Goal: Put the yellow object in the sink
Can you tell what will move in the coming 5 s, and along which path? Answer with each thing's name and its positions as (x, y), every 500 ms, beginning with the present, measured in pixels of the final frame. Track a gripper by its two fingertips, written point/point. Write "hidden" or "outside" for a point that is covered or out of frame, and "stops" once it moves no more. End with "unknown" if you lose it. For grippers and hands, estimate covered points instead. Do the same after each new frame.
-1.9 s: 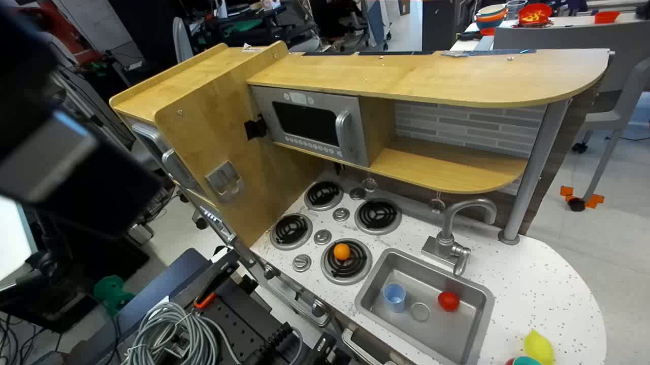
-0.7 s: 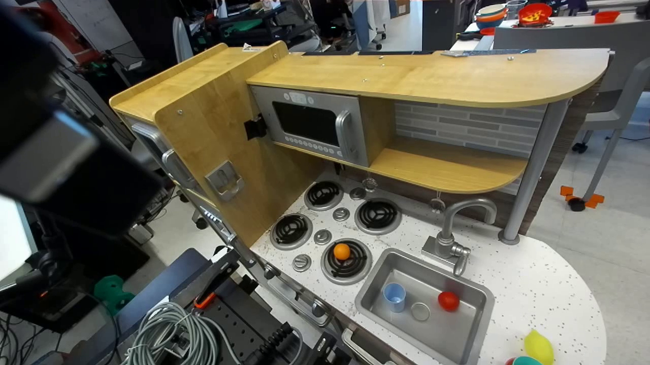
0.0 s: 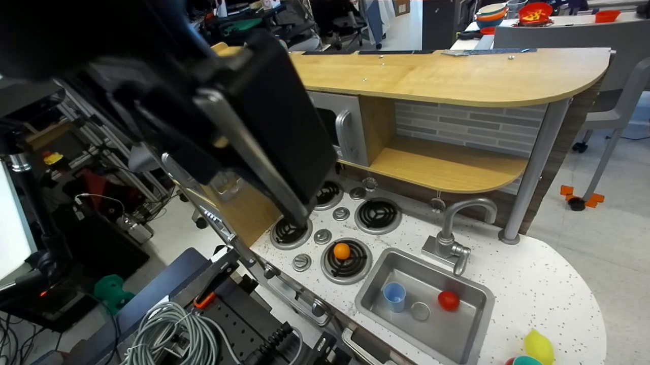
yellow toy lemon: (538, 347) (532, 343) (531, 343) (531, 343) (531, 343) (531, 343) (531, 343) (531, 343) (531, 343) (530, 337) (548, 321)
gripper: (299, 213)/(210, 178) (418, 256)/(326, 223) (492, 298)/(403, 264) (529, 316)/(446, 282) (541, 334)/(468, 302) (549, 318)/(483, 293) (572, 342)/(505, 313) outside/(511, 334) outside/(507, 341) (548, 360)/(509, 341) (566, 326)/(538, 317)

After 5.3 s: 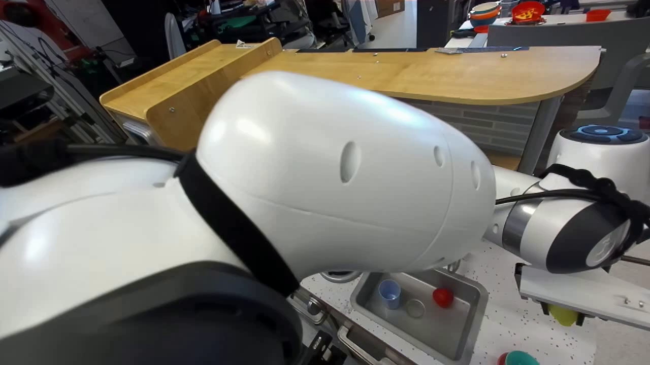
yellow toy lemon: (563, 310) (529, 309) hidden hidden hidden hidden hidden hidden hidden hidden hidden
gripper: (580, 323)/(549, 314) (541, 319)/(514, 312) (482, 321)/(459, 316) (425, 326)/(404, 322) (405, 324)/(385, 318) (430, 331)/(409, 323) (446, 337)/(426, 328) (440, 337)/(422, 328) (449, 339)/(431, 330) (452, 340)/(432, 331) (459, 346)/(419, 327)

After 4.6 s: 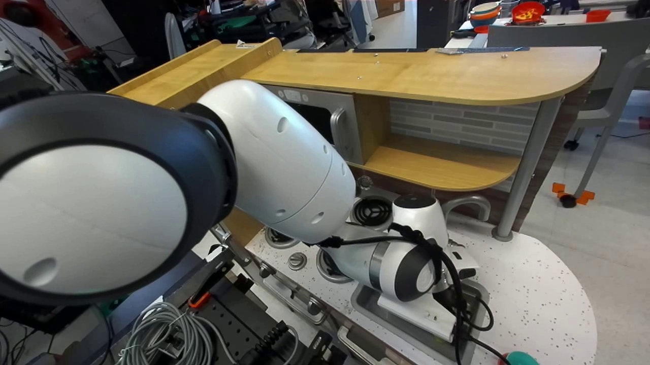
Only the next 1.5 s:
gripper: (454, 342)/(430, 331) (458, 349)/(418, 329) (461, 361)/(415, 335) (489, 337)/(432, 303)

